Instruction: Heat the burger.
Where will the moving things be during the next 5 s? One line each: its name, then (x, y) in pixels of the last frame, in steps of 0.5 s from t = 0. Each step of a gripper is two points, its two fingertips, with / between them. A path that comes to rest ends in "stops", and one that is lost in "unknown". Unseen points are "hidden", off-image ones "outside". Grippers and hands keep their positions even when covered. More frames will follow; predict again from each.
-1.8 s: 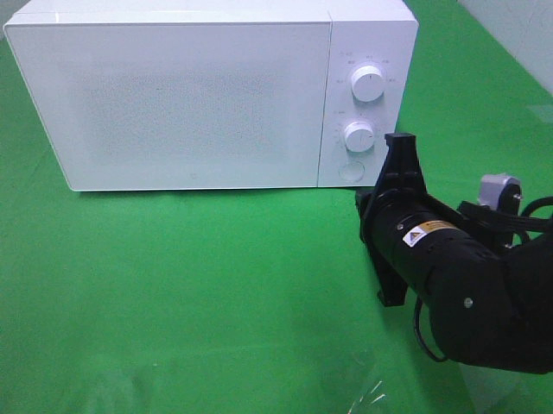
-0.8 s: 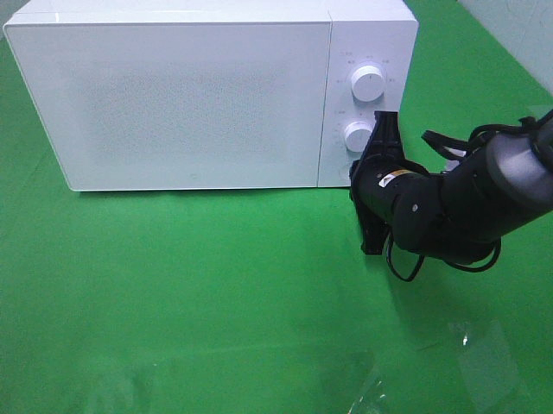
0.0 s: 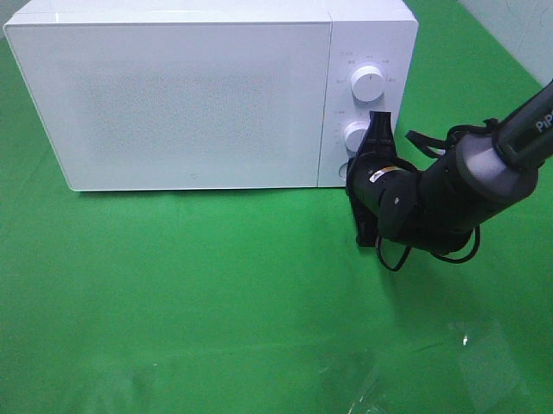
white microwave door: (180, 106) (180, 106) (179, 110) (136, 158) (107, 189) (99, 194) (91, 200) stops
right gripper: (352, 168)/(353, 176) (352, 170)/(353, 177) (347, 168)/(348, 176) (346, 168)/(347, 176) (342, 169)/(343, 176) (336, 170)/(336, 177) (330, 171)/(329, 178) (319, 170)/(319, 183) (349, 200)/(354, 209) (356, 186)/(364, 190) (340, 198)/(351, 202)

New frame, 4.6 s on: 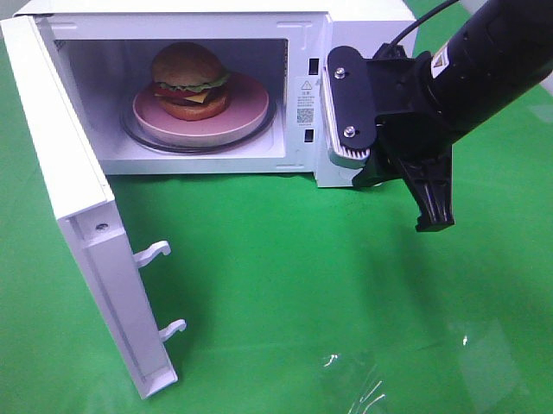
right gripper: (356, 181)/(365, 184) (336, 203)/(347, 206) (311, 204)/(325, 209) (283, 191)/(298, 198) (264, 173)/(275, 186) (246, 155)/(252, 173) (236, 142)/(240, 166) (227, 135)/(229, 163) (218, 133)/(219, 164) (216, 133)/(217, 156) (221, 139)/(222, 156)

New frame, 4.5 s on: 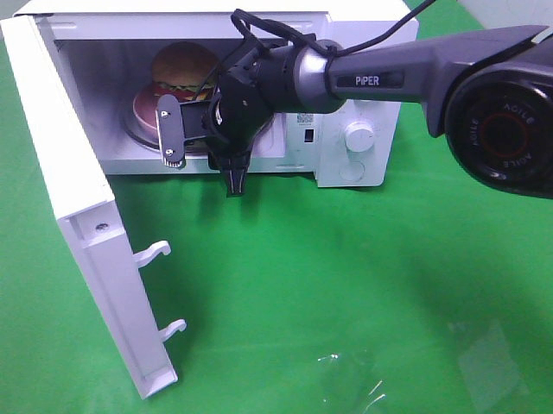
burger: (189, 81) (194, 85) (198, 90) (196, 92) (197, 108) (221, 114) (262, 112) (314, 103) (369, 92) (420, 90) (487, 93)
pink plate: (200, 110) (206, 115) (211, 120) (210, 126) (212, 142) (236, 151) (273, 155) (327, 152) (384, 148) (439, 148) (502, 149)
right gripper: (216, 133)/(217, 156) (221, 139)/(222, 156) (226, 145)/(227, 156) (230, 152)/(231, 161) (240, 168)/(242, 178) (274, 179)/(275, 189) (323, 184)/(324, 195) (374, 193)/(377, 208) (425, 202)/(430, 223) (474, 204)/(480, 227) (512, 207)/(514, 229)

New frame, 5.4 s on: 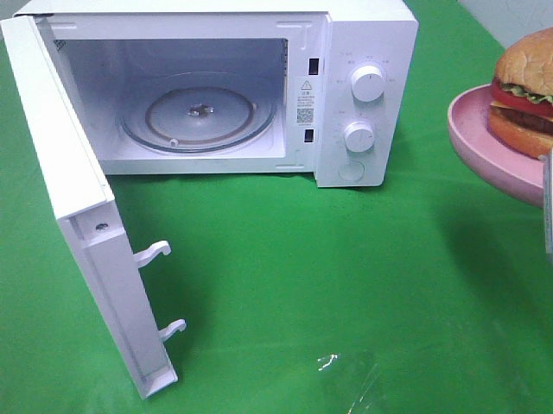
pink plate: (551, 147) hidden hidden hidden hidden hidden hidden (551, 299) stops
right gripper: outside outside outside outside outside (551, 272)/(551, 285) (551, 285)/(551, 298) (541, 300)/(540, 314) (523, 283)/(506, 302) (506, 263)/(479, 282) (506, 252)/(479, 264)

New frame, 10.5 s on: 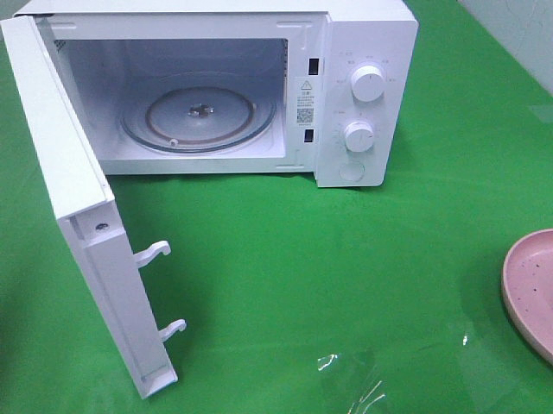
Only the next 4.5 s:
white microwave door: (87, 203) (87, 203) (87, 203) (118, 175) (150, 148) (175, 123) (179, 109) stops
left gripper: outside outside outside outside outside (199, 104)/(213, 134) (239, 79)/(262, 103) (252, 88)/(275, 114) (266, 130)/(281, 160) (281, 219)/(276, 258)

